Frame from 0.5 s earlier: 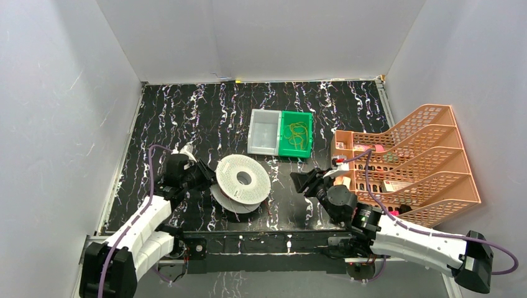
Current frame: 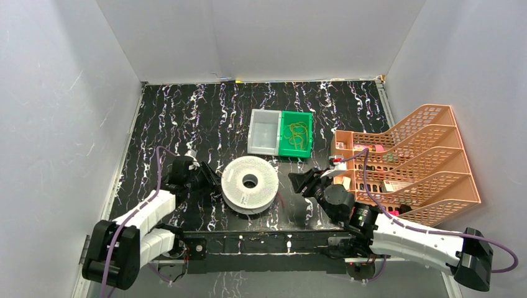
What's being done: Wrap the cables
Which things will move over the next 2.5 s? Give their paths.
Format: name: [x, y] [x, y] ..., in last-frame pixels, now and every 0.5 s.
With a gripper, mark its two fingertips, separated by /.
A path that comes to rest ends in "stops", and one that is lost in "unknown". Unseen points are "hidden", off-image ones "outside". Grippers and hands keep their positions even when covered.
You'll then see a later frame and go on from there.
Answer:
robot's left gripper: [218, 187]/[225, 182] [214, 186]/[225, 178] [206, 175]/[223, 165] [199, 151]/[220, 142] [195, 126]/[219, 119] [229, 105]/[255, 114]
robot's right gripper: [290, 173]/[299, 174] [290, 172]/[299, 173] [288, 174]/[303, 175] [293, 146]/[315, 146] [313, 132]/[337, 136] [325, 127]/[351, 129]

